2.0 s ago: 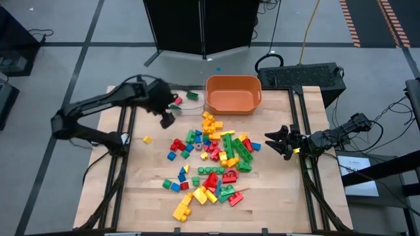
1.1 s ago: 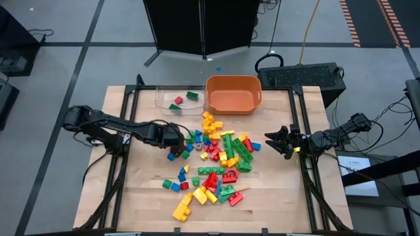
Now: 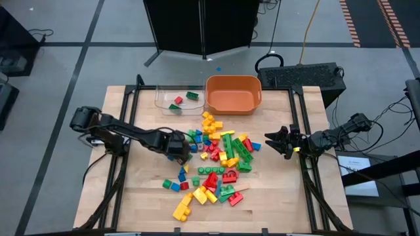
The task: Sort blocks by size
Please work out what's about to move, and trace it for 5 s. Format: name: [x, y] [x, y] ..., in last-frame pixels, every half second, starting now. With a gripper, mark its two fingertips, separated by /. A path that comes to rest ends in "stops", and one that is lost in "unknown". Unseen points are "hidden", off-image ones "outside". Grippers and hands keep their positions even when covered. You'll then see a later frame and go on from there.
red arch block: hidden [199, 113] [213, 96] [221, 90] [223, 98] [224, 106] [224, 106] [224, 106] [224, 106] [224, 106] hidden
long green block: [228, 146] [228, 146] [228, 146] [228, 146] [228, 146] [228, 146] hidden hidden [238, 142] [242, 134] [240, 109]
long green block: [242, 150] [242, 150] [242, 150] [242, 150] [242, 150] [242, 150] [242, 150] [242, 150] [232, 148] [226, 146] [225, 146]
red studded block: [247, 145] [247, 145] [247, 145] [247, 145] [247, 145] [247, 145] [247, 145] [247, 145] [249, 134] [251, 127] [251, 127]
robot's left gripper: [177, 147]/[181, 150] [200, 115]/[203, 118] [215, 90]/[219, 94] [216, 87]/[224, 96] [237, 109]/[236, 124] [242, 138]/[237, 151] [243, 143]/[237, 155] [242, 145]/[239, 152] [235, 144]/[235, 144] [237, 140]/[237, 140] [235, 102]/[235, 102]

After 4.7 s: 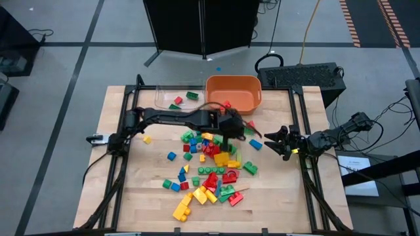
long green block: [244, 128] [237, 96] [233, 85] [231, 90] stops
large yellow block: hidden [209, 128] [209, 128] [209, 128] [209, 128] [209, 128] [209, 128] [209, 131] [212, 132] [226, 110] [231, 93]
robot's left gripper: [238, 130]/[238, 130] [230, 93]/[230, 93] [228, 91]/[229, 97] [212, 113]/[212, 121] [208, 124]/[208, 131] [208, 125]/[207, 133] [207, 122]/[206, 134] [205, 127]/[205, 133] [206, 129]/[206, 134] [220, 113]/[221, 119] [222, 86]/[224, 90]

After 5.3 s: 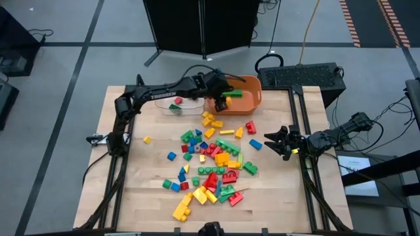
large yellow block: [227, 101] [243, 104] stops
yellow sloped block: [208, 121] [208, 121] hidden hidden hidden hidden hidden hidden [220, 88] [224, 93] [228, 100]
robot's left gripper: [222, 87]/[226, 97] [212, 103]/[218, 114] [209, 115]/[216, 124] [205, 111]/[212, 119] [207, 111]/[214, 119] [206, 116]/[213, 123] [208, 120]/[211, 123] [212, 116]/[215, 120] [216, 85]/[220, 88] [218, 84]/[226, 93] [213, 110]/[214, 115]

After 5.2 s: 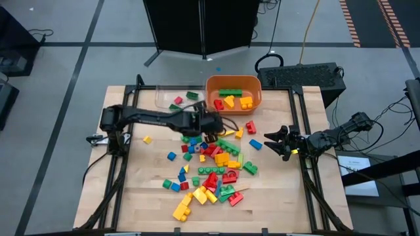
robot's left gripper: [213, 116]/[213, 116] [210, 116]/[210, 116] [185, 98]/[185, 98] [171, 101]/[171, 101] [162, 102]/[162, 102] [161, 101]/[161, 101] [160, 102]/[160, 102] [159, 102]/[159, 102] [159, 102]/[159, 102] [161, 110]/[161, 110] [170, 114]/[170, 114]
robot's right gripper: [264, 143]/[264, 136] [265, 137]/[265, 133] [254, 132]/[257, 124] [215, 128]/[218, 125] [204, 121]/[204, 121] [204, 114]/[204, 114] [205, 113]/[205, 113] [205, 113]/[205, 113] [207, 118]/[207, 118] [207, 131]/[207, 131] [218, 128]/[218, 128]

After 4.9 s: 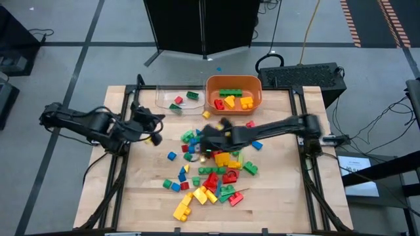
long green block: [228, 146] [228, 146] [228, 146] [228, 146] [228, 146] [228, 150] [228, 153] [228, 157] stops
small yellow cube: [206, 115] [206, 115] hidden hidden hidden hidden hidden [220, 149] [220, 149] hidden hidden
robot's left gripper: [166, 115]/[166, 115] [190, 113]/[190, 113] [206, 112]/[206, 112] [208, 110]/[208, 110] [207, 109]/[207, 109] [222, 130]/[222, 130] [228, 139]/[228, 139] [203, 126]/[204, 131] [192, 124]/[193, 131] [230, 146]/[230, 152] [239, 149]/[238, 155]
robot's right gripper: [210, 134]/[210, 134] [250, 112]/[250, 112] [260, 114]/[260, 114] [266, 113]/[266, 113] [266, 115]/[266, 115] [265, 115]/[265, 115] [263, 117]/[263, 117] [250, 135]/[251, 130] [248, 145]/[252, 132] [271, 147]/[274, 134] [281, 154]/[283, 140]

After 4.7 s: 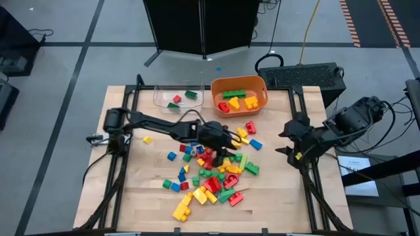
long green block: [228, 157] [228, 157] [228, 157] [228, 156] [227, 155] [227, 155] [227, 154] hidden [241, 101] [239, 95] [243, 99]
robot's left gripper: [237, 150]/[236, 156] [235, 150]/[235, 157] [236, 147]/[235, 158] [234, 147]/[235, 158] [233, 151]/[233, 162] [230, 155]/[230, 162] [231, 155]/[231, 157] [233, 150]/[233, 152] [243, 120]/[243, 120] [234, 94]/[235, 96] [229, 97]/[233, 105]

